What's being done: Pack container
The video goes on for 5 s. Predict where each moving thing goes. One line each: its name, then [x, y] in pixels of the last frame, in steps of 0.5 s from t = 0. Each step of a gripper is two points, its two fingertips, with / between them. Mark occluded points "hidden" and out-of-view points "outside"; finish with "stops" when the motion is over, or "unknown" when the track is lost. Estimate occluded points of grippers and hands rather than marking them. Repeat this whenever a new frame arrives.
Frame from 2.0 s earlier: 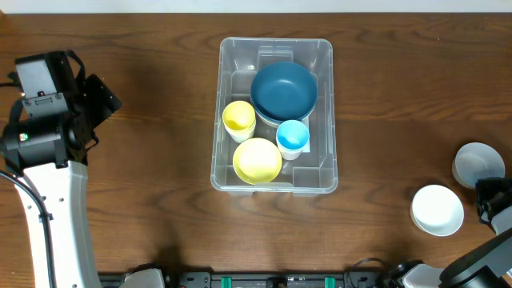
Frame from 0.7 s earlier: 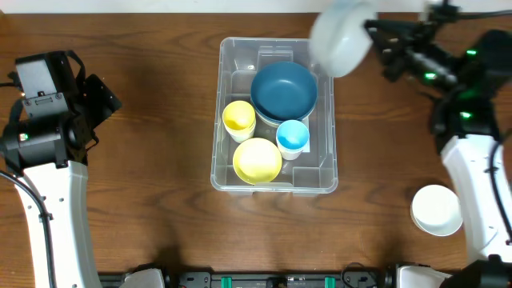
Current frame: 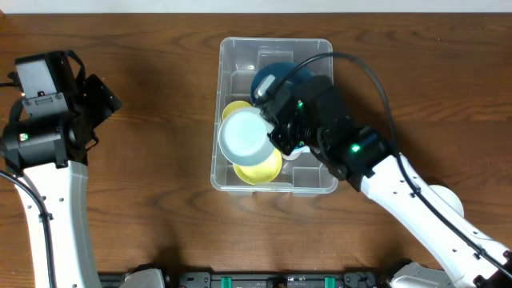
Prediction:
light grey bowl: [247, 137] [254, 148] [257, 158] stops
white bowl: [437, 210] [437, 210] [437, 210] [437, 210] [437, 210] [437, 210] [437, 210] [437, 210] [436, 190] [436, 157] [414, 126]
robot's right gripper: [265, 115]/[265, 115] [274, 127]/[274, 127] [262, 143]/[273, 131] [306, 124]/[321, 118] [425, 141]/[441, 149] [442, 178]/[455, 190] [432, 193]/[445, 206] [425, 185]/[435, 197] [420, 189]/[427, 196] [421, 187]/[421, 187] [397, 87]/[397, 87]

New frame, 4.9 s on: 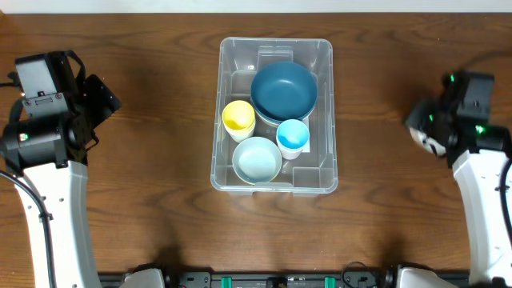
white bowl: [435, 130] [328, 108] hidden hidden hidden [258, 148] [257, 159] stops
robot's right gripper: [414, 106]/[414, 106] [291, 95]/[291, 95] [245, 150]/[245, 150] [238, 169]/[238, 169] [243, 165]/[243, 165] [236, 178]/[252, 147] [237, 166]/[262, 135] [334, 94]/[381, 95] [371, 84]/[418, 94] [370, 84]/[418, 94] [390, 46]/[440, 60]

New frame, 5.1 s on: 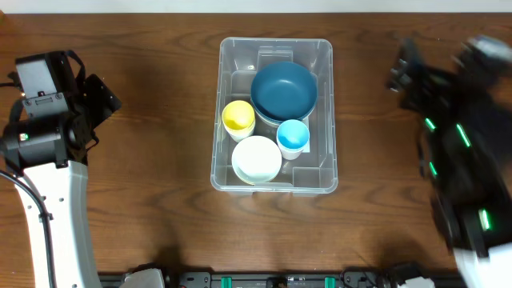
robot's left gripper: [61, 118]/[102, 90] [61, 118]/[102, 90] [61, 118]/[102, 90] [61, 118]/[102, 90] [61, 118]/[102, 90] [61, 118]/[102, 90] [61, 118]/[102, 90] [56, 160]/[102, 128] [69, 283]/[122, 256] outside/[137, 271] [86, 246]/[130, 231]
robot's right gripper: [415, 42]/[468, 56] [434, 137]/[486, 147] [394, 148]/[438, 154] [373, 159]/[416, 160] stops

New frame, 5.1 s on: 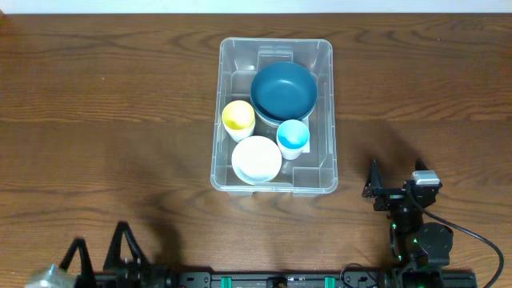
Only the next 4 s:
robot's left gripper: [83, 229]/[129, 215] [106, 161]/[147, 151] [126, 158]/[167, 153] [130, 161]/[173, 160] stops

